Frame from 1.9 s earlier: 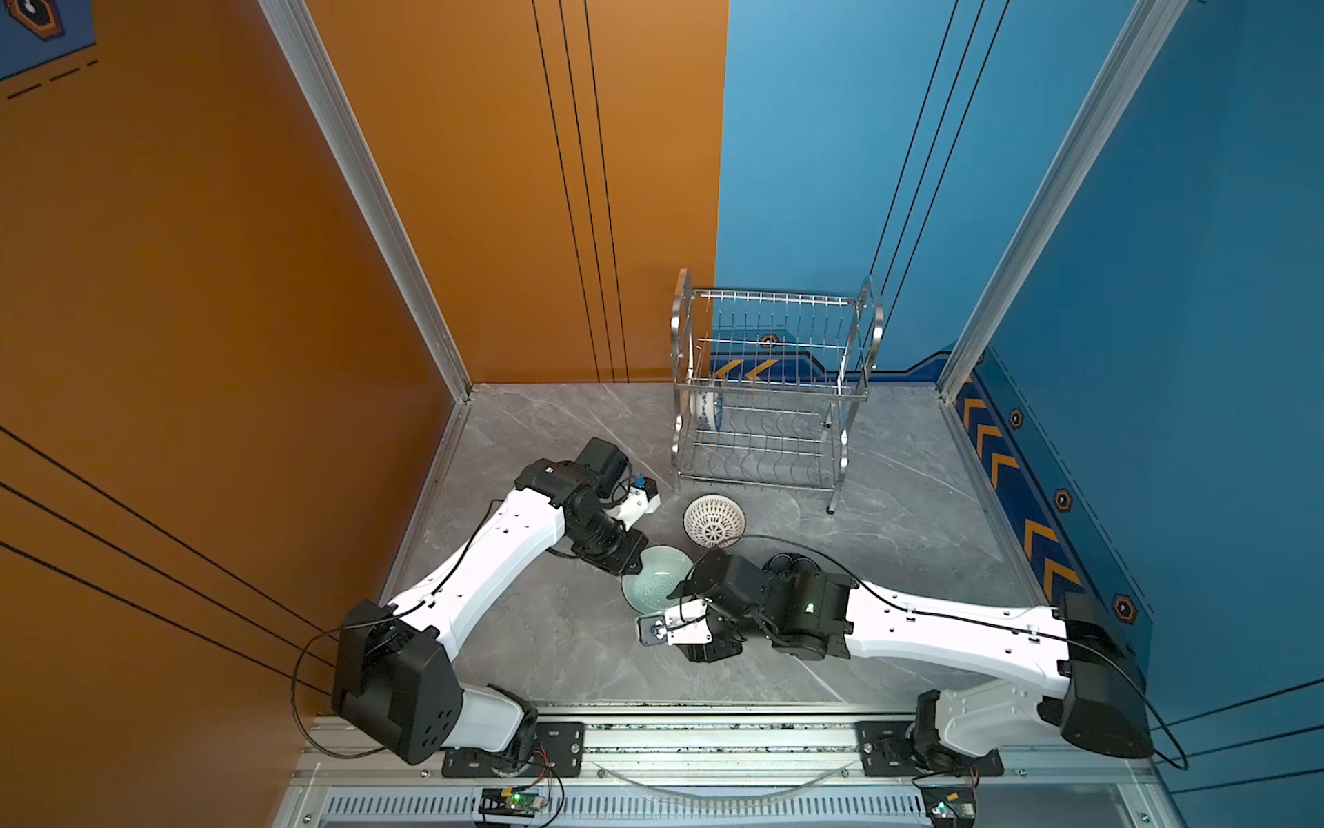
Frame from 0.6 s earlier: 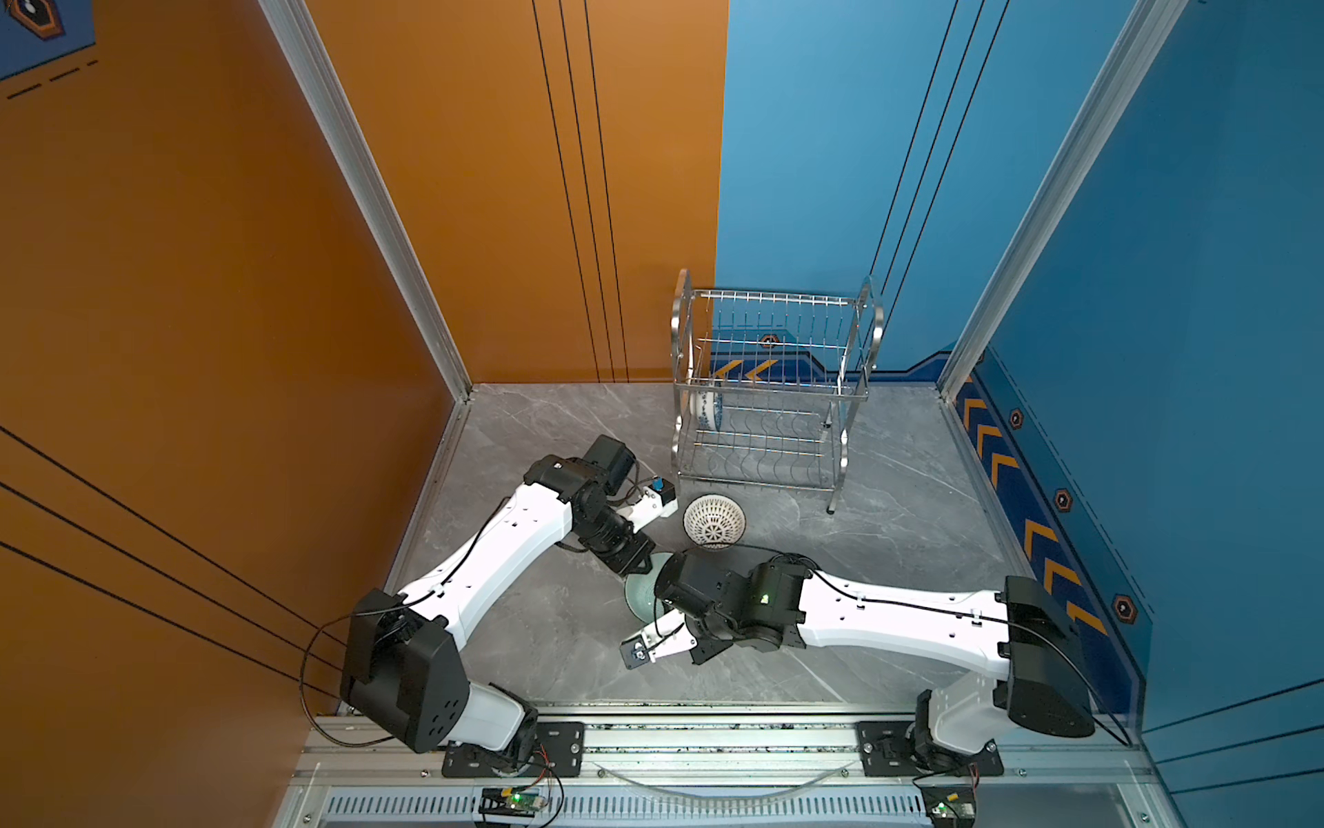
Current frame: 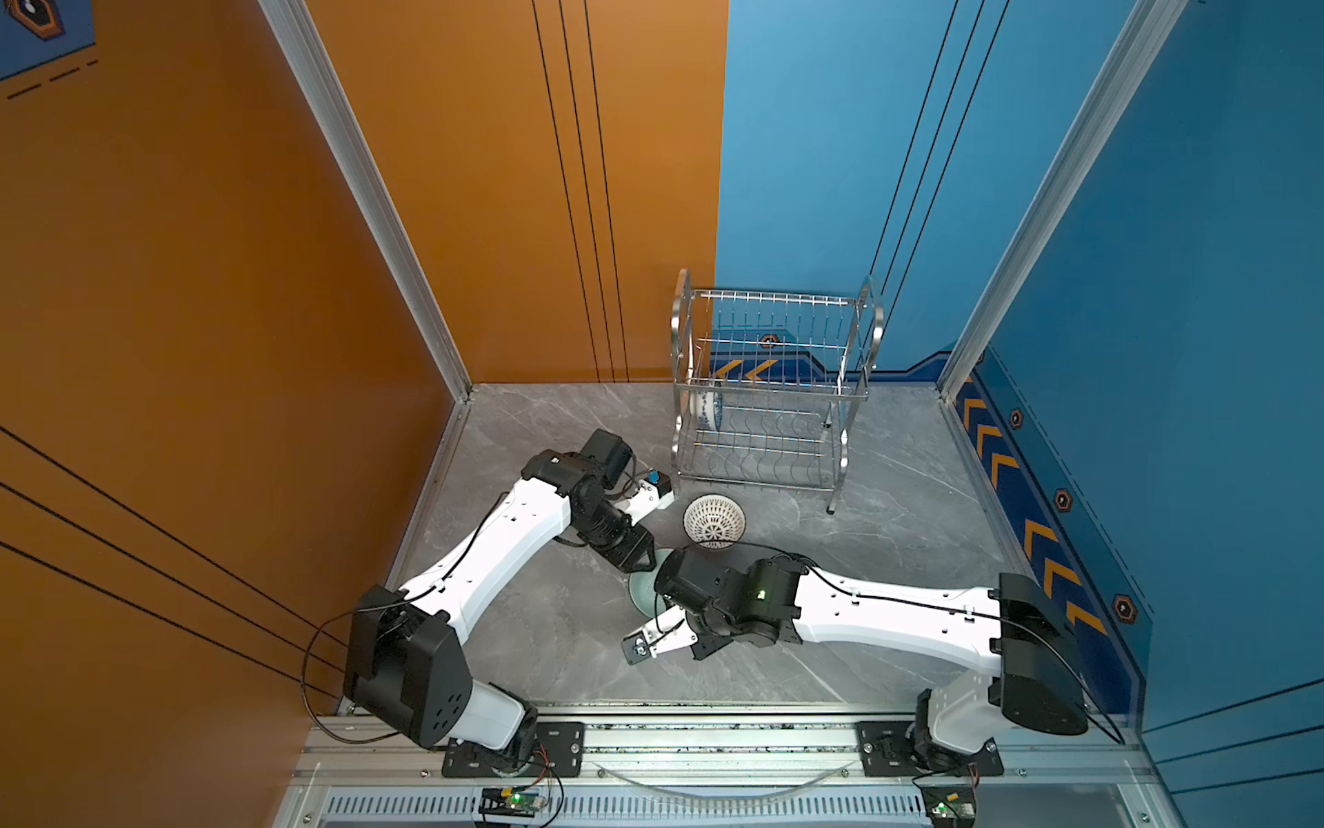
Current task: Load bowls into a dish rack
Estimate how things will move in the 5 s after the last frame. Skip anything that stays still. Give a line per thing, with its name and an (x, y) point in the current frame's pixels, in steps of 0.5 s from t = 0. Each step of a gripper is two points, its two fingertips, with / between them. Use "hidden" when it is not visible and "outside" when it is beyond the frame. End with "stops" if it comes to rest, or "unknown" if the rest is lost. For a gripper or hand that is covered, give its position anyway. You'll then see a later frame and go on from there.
pale green bowl: (662, 586) (669, 563) (676, 540) (704, 510) (711, 496) (714, 486) (717, 474) (721, 466) (726, 458) (730, 451) (730, 449)
robot's left gripper: (638, 557)/(653, 568) (600, 513)/(639, 530) (559, 526)/(608, 534) (569, 527)/(613, 538) (576, 525)/(618, 541) (577, 525)/(619, 544) (578, 525)/(620, 546) (578, 525)/(620, 546) (581, 525)/(623, 547) (585, 527)/(626, 549) (592, 530)/(632, 553)
robot's right gripper: (673, 619)/(671, 614) (677, 612)/(675, 607) (668, 576)/(669, 571) (690, 524)/(693, 522) (705, 494)/(708, 494) (709, 488)/(710, 490) (722, 450)/(723, 453) (724, 433)/(724, 436) stops

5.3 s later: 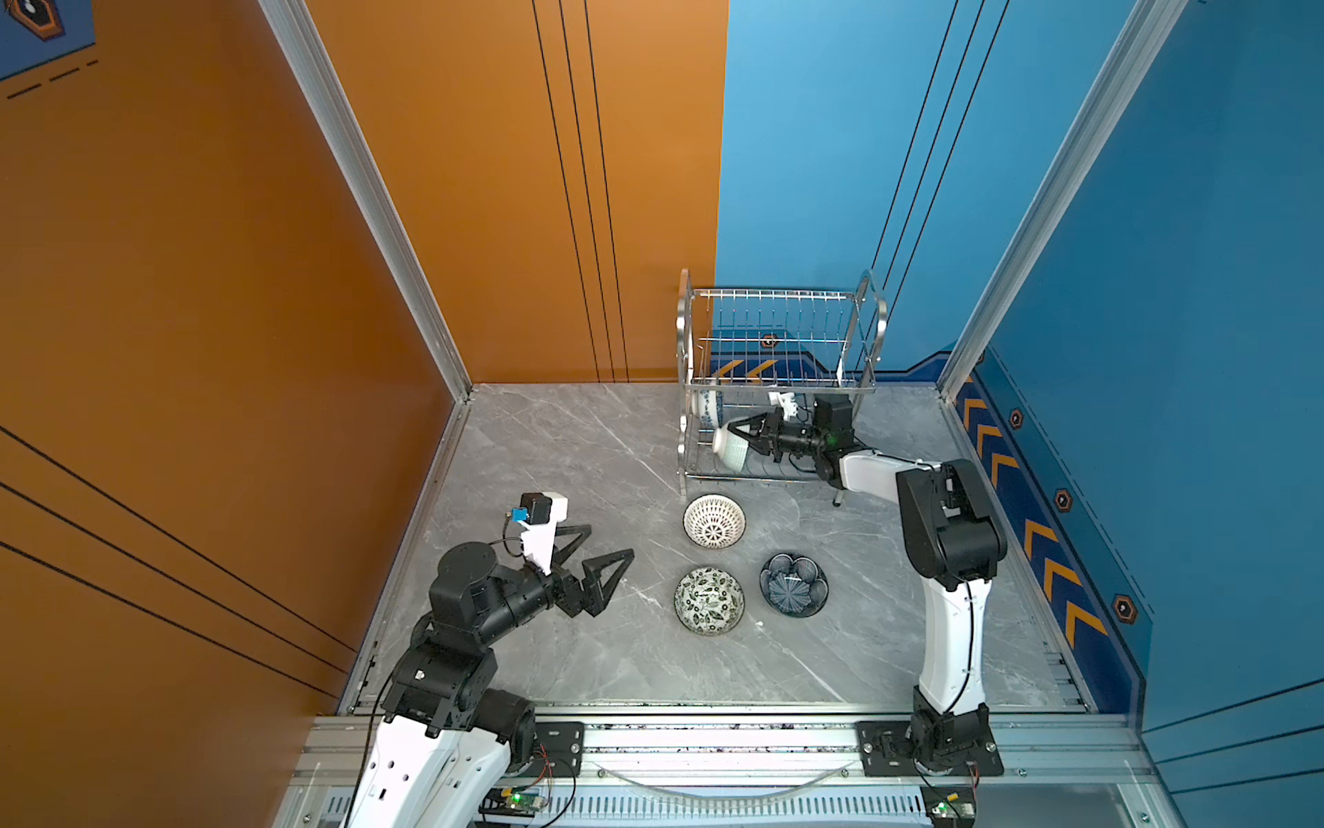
pale green bowl: (730, 447) (733, 440) (734, 437) (735, 436) (737, 433) (739, 430) (739, 434) (737, 446) (736, 457) (734, 472) (733, 487)
robot's left gripper: (593, 530)/(633, 553) (594, 530)/(634, 554) (595, 530)/(635, 553) (627, 539)/(670, 574) (690, 500)/(734, 539) (704, 462)/(745, 492) (711, 448)/(753, 482) (713, 448)/(754, 478) (716, 446)/(756, 473) (721, 457)/(757, 484) (718, 484)/(753, 510)
robot's right gripper: (730, 427)/(731, 428) (733, 423)/(734, 425) (732, 417)/(733, 419) (733, 418)/(734, 420) (735, 413)/(736, 415) (740, 416)/(741, 418) (738, 417)/(738, 419) (739, 423)/(740, 425) (735, 442)/(736, 444) (735, 449)/(736, 450) (727, 480)/(729, 481)

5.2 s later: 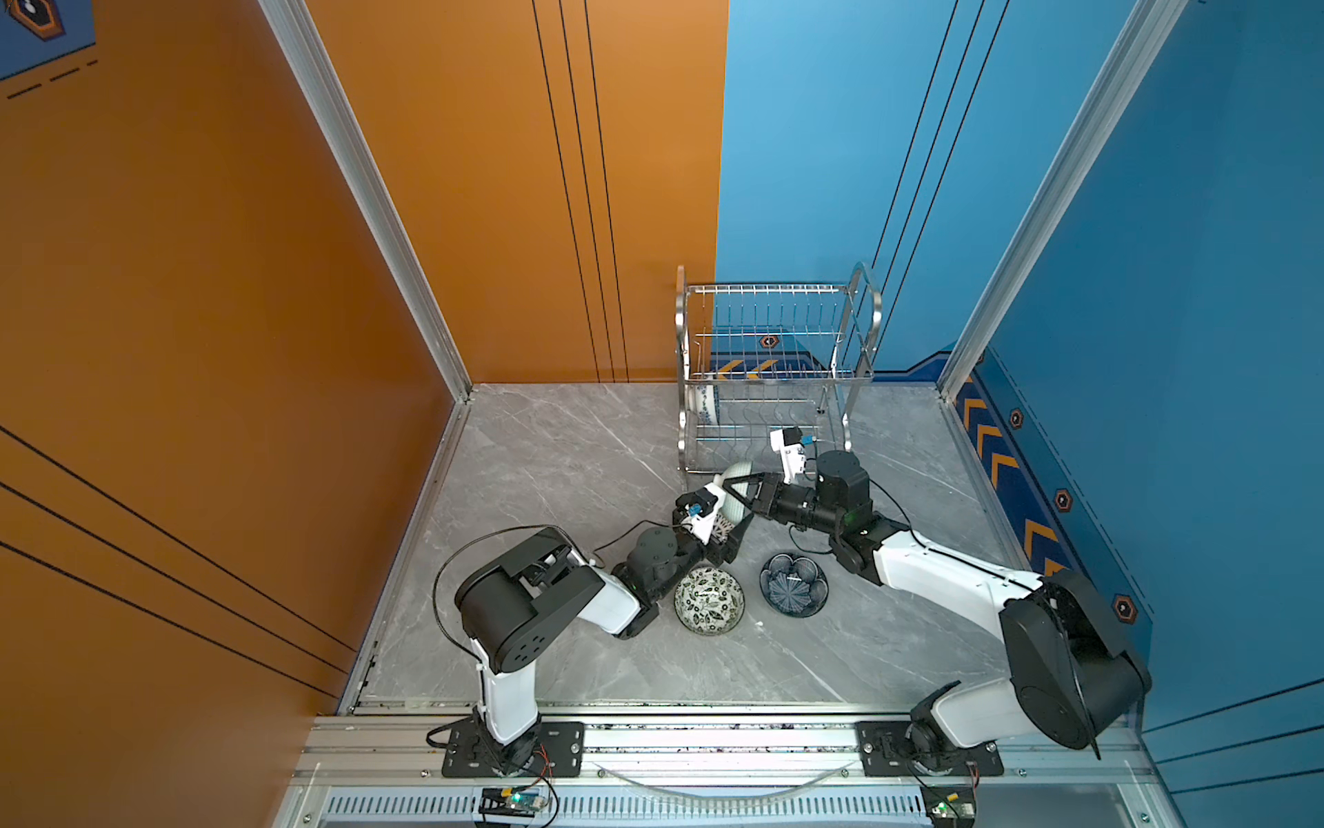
pale green bowl: (732, 493) (730, 497) (730, 497) (726, 497) (733, 482) (740, 467) (746, 450) (752, 430) (754, 414) (753, 405) (753, 402)
robot's left gripper: (717, 487)/(751, 513) (714, 492)/(745, 515) (713, 493)/(743, 516) (709, 491)/(740, 512) (709, 488)/(740, 509) (720, 464)/(752, 484) (734, 443)/(767, 459) (738, 422)/(771, 436) (741, 412)/(773, 423) (740, 401)/(771, 410) (738, 399)/(768, 407)
robot's right gripper: (726, 483)/(728, 484) (725, 485)/(726, 486) (723, 485)/(726, 487) (723, 481)/(728, 485) (742, 477)/(747, 481) (796, 473)/(818, 487) (813, 495)/(839, 511) (808, 505)/(833, 520) (815, 502)/(839, 518) stops

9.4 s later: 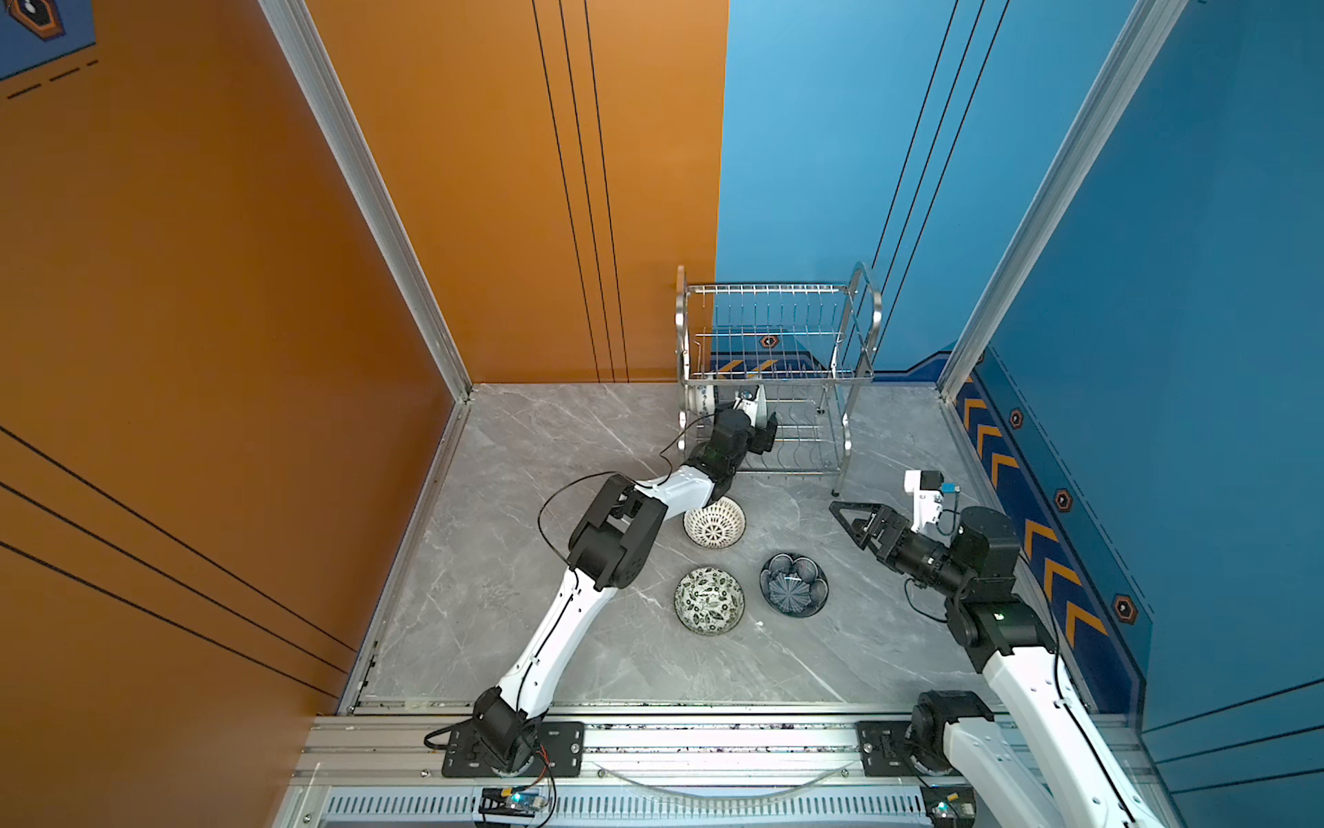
robot's left gripper: (740, 403)/(776, 414) (738, 402)/(775, 414) (742, 399)/(780, 411) (738, 405)/(776, 418) (743, 418)/(782, 430) (735, 458)/(781, 476) (655, 496)/(706, 510) (603, 566)/(644, 555) (577, 610)/(612, 590) stops
robot's right gripper: (833, 506)/(853, 523) (833, 506)/(853, 522) (834, 506)/(854, 522) (834, 507)/(854, 522) (835, 509)/(854, 524) (833, 512)/(852, 530) (809, 539)/(842, 548) (730, 592)/(756, 576) (696, 642)/(713, 617) (701, 646)/(711, 624) (709, 644)/(716, 624)

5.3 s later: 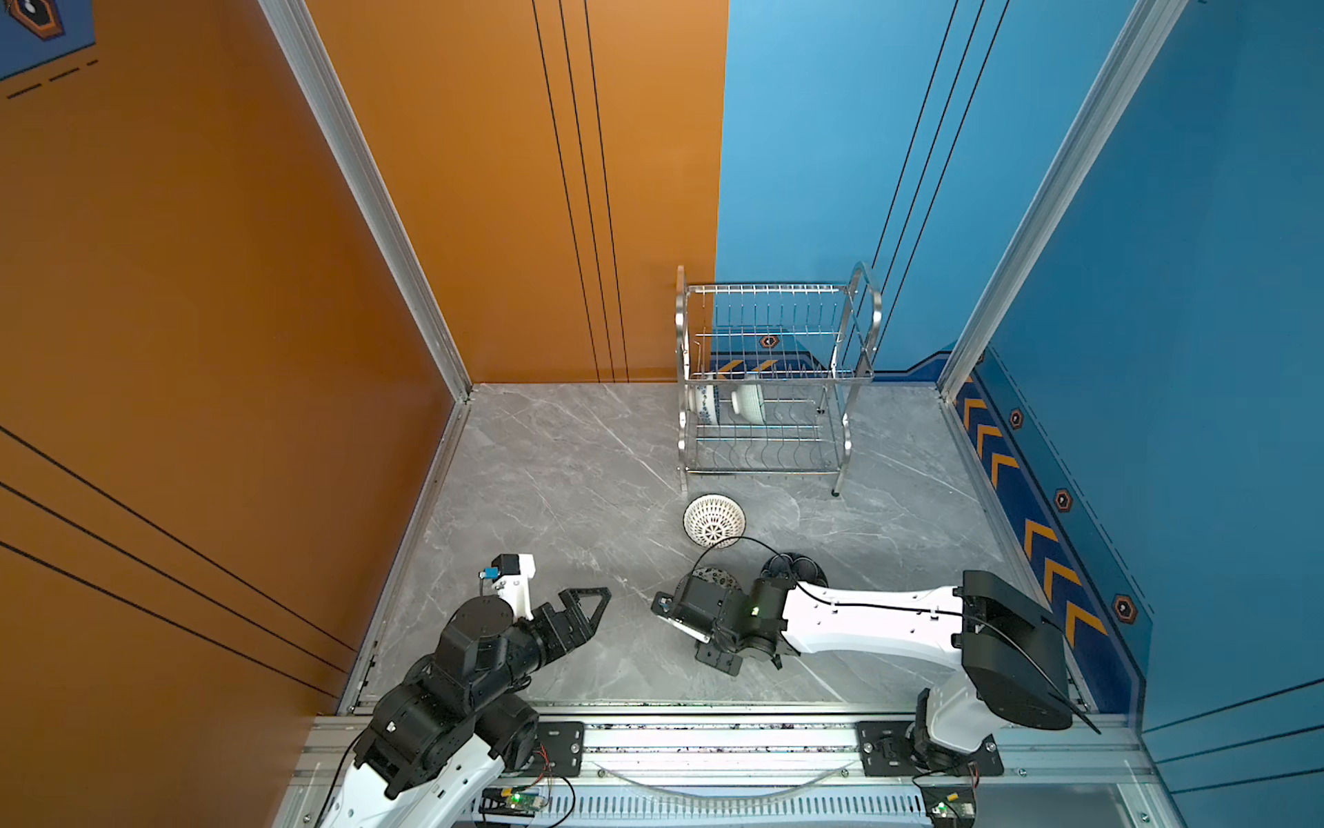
leaf-patterned bowl with pink outside: (710, 600) (710, 600) (712, 598) (712, 598) (712, 578) stops
robot's left gripper: (573, 615)/(608, 593) (572, 614)/(608, 593) (573, 612)/(609, 591) (569, 609)/(605, 587) (608, 581)/(640, 560) (668, 580)/(700, 563) (680, 574)/(708, 557) (689, 582)/(715, 565) stops
robot's right gripper: (709, 643)/(714, 627) (716, 639)/(720, 625) (715, 638)/(716, 630) (710, 636)/(711, 634) (705, 613)/(706, 611) (705, 606)/(706, 604) stops

